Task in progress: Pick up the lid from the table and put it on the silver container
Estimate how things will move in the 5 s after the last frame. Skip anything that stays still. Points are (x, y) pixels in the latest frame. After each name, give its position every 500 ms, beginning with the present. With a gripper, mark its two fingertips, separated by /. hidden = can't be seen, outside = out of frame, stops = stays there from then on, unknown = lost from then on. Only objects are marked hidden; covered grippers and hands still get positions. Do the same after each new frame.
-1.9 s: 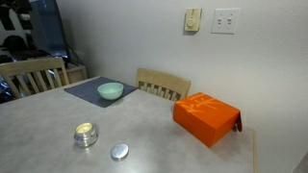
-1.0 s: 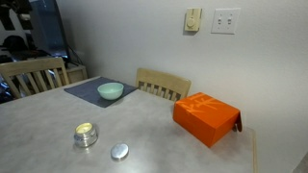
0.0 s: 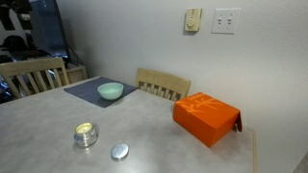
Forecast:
gripper: (30, 28)/(13, 29) (48, 19)/(35, 23) (52, 15)/(39, 19) (57, 1)/(48, 7) (58, 25)/(49, 18) (65, 29)/(54, 22) (105, 44)/(87, 37) (114, 89)/(97, 78) (122, 85)/(106, 75) (113, 124)/(100, 110) (118, 132)/(105, 118)

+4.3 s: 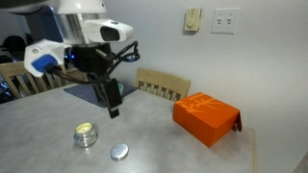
round silver lid: (119, 151) (119, 151) (119, 151) (119, 151) (119, 151) (119, 151) (119, 151) (120, 152) (119, 151) (110, 141) (100, 130)
gripper: (116, 115)/(102, 101) (117, 129)/(103, 115) (120, 131)/(106, 118) (125, 139)/(112, 126) (121, 155)/(108, 139) (121, 166)/(108, 151) (123, 161)/(109, 147) (125, 159)/(113, 149) (126, 158)/(115, 150) (120, 150)/(108, 145) (118, 132)/(106, 129)

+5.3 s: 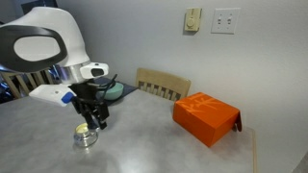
round silver lid: (95, 124) (73, 124) (59, 133) (59, 135) (66, 127) (68, 125) (69, 124) (81, 116) (86, 117) (85, 124) (85, 127)
gripper: (105, 127)/(92, 124) (75, 123)/(62, 118) (70, 135)/(56, 130) (68, 139)/(53, 136) (77, 125)/(63, 124) (74, 128)/(60, 126) (77, 125)/(62, 124) (92, 114)/(78, 112) (94, 120)/(80, 117) (93, 127)/(80, 124) (92, 129)/(79, 126)

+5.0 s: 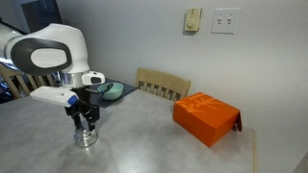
round silver lid: (85, 127) (84, 127) (83, 127) (82, 126) (81, 126) (80, 125) (78, 124) (75, 123) (73, 123) (71, 125) (70, 126)
silver container: (86, 135) (85, 135) (84, 135) (84, 134) (83, 134) (82, 133) (80, 132) stops
gripper: (92, 129)/(79, 126) (91, 129)/(79, 126) (91, 129)/(78, 126) (90, 129)/(78, 125) (88, 127)/(76, 124) (87, 126)/(76, 123) (85, 125)/(74, 122) (81, 123)/(71, 121) (79, 124)/(69, 120) (78, 127)/(68, 123) (77, 129)/(66, 124)

